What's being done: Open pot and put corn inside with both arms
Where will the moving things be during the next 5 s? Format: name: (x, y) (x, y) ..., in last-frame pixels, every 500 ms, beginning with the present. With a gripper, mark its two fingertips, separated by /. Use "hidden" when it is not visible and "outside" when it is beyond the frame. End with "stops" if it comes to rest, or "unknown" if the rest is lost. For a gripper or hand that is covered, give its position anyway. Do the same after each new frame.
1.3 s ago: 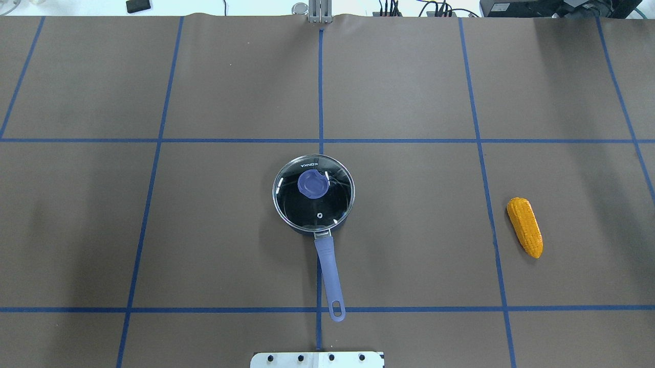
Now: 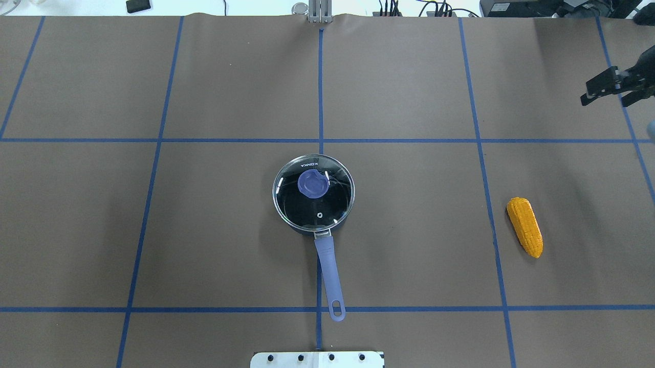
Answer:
glass lid with blue knob: (313, 192) (313, 192) (313, 192) (313, 192) (313, 192) (313, 192) (313, 192) (313, 192) (313, 192) (315, 191) (296, 182)
yellow corn cob: (525, 227) (525, 227) (525, 227) (525, 227) (525, 227) (524, 227) (523, 225) (531, 212) (536, 204) (533, 198) (521, 184)
robot's left gripper: outside/(21, 106) (76, 103)/(111, 103) (151, 123)/(195, 123) (215, 148)/(260, 145) (248, 146)/(294, 141) (271, 142)/(317, 137) (282, 155)/(326, 152) (286, 168)/(329, 166) (292, 180)/(334, 180) (299, 183)/(333, 183) (295, 172)/(324, 172)
robot's right gripper: (561, 114)/(600, 116) (540, 155)/(578, 156) (506, 183)/(544, 184) (505, 203)/(542, 202) (506, 215)/(543, 212) (511, 218)/(531, 216) (512, 217)/(529, 216) (519, 201)/(536, 201) (525, 193)/(541, 192) (523, 188)/(540, 188) (515, 179)/(531, 179)

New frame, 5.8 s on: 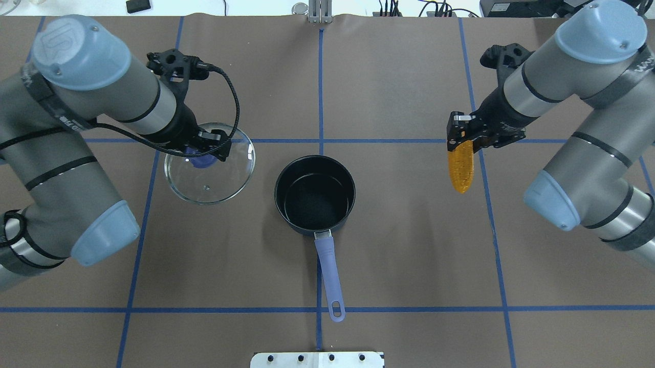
glass lid with blue knob: (210, 164) (151, 158) (96, 160) (59, 175) (46, 183) (44, 186) (44, 186) stops
yellow corn cob: (462, 163) (413, 174) (380, 183) (349, 192) (337, 200) (332, 206) (327, 205) (328, 201) stops
robot's left gripper: (197, 152)/(226, 156) (139, 144)/(166, 152) (80, 147)/(104, 157) (41, 163)/(63, 173) (27, 174)/(49, 184) (27, 175)/(49, 185) (28, 175)/(50, 185) stops
robot's right gripper: (451, 147)/(470, 150) (405, 157)/(424, 161) (372, 165)/(391, 169) (340, 174)/(360, 178) (326, 182)/(346, 185) (326, 188)/(345, 191) (319, 188)/(338, 191) (313, 179)/(338, 183) (309, 160)/(351, 166) (312, 151)/(354, 158) (314, 149)/(355, 156)

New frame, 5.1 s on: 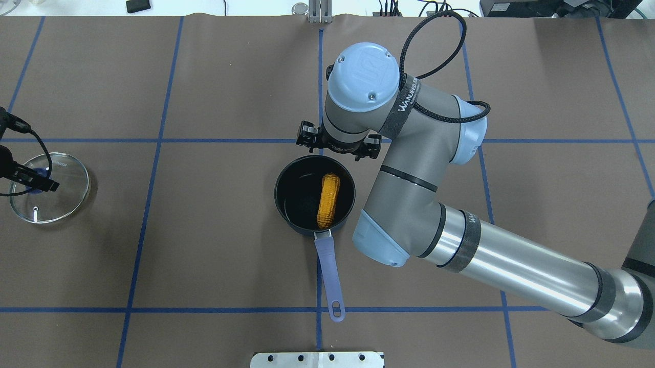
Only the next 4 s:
robot's left gripper: (33, 177)/(55, 187) (33, 175)/(56, 187) (30, 170)/(60, 186) (19, 161)/(48, 175) outside outside outside stops
robot's right gripper: (314, 149)/(356, 156) (316, 149)/(358, 155) (326, 140)/(367, 146) (401, 96)/(442, 98) (497, 68)/(538, 66) (582, 71)/(622, 68) (654, 91)/outside outside outside

